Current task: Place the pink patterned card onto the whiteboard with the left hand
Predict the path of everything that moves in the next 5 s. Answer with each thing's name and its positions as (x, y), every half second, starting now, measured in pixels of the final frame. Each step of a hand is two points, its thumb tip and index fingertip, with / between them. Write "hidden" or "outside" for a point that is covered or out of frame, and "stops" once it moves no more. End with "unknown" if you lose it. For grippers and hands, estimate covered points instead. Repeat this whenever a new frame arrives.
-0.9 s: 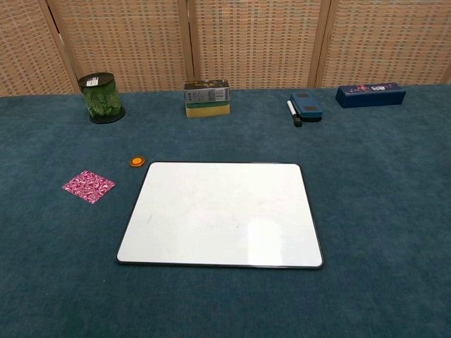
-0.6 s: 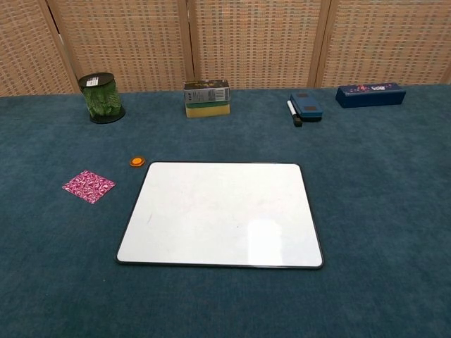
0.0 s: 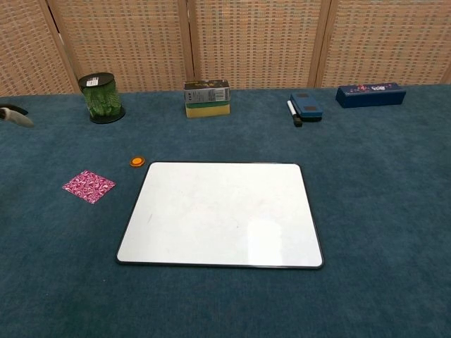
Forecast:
pink patterned card: (89, 187) (89, 187) (89, 187) (89, 187) (89, 187) (89, 187) (85, 183) (114, 169) (173, 189) (201, 200) (205, 201)
left robot hand: (0, 171)/(33, 126) (50, 189)/(89, 144) (67, 199)/(97, 168) (75, 201)/(105, 171) (77, 201)/(104, 174) (81, 201)/(103, 176) (83, 196)/(99, 175) (114, 183)/(129, 161) (172, 204)/(187, 182) (191, 205)/(223, 163) (157, 161)/(182, 128)

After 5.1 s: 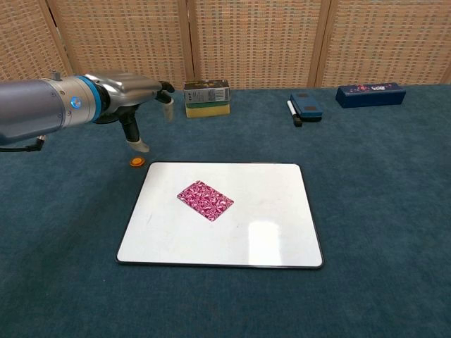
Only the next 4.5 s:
round orange magnet: (137, 161) (137, 161) (137, 161) (138, 161) (139, 161) (139, 157) (146, 155) (177, 172) (202, 191) (208, 196)
left robot hand: (148, 150)/(170, 121) (132, 155)/(146, 135) (136, 167)/(147, 150) (137, 168)/(144, 155) (139, 169)/(145, 156) (140, 166)/(146, 154) (147, 164)/(153, 153) (178, 181)/(186, 170) (202, 201)/(215, 185) (205, 202)/(238, 166)

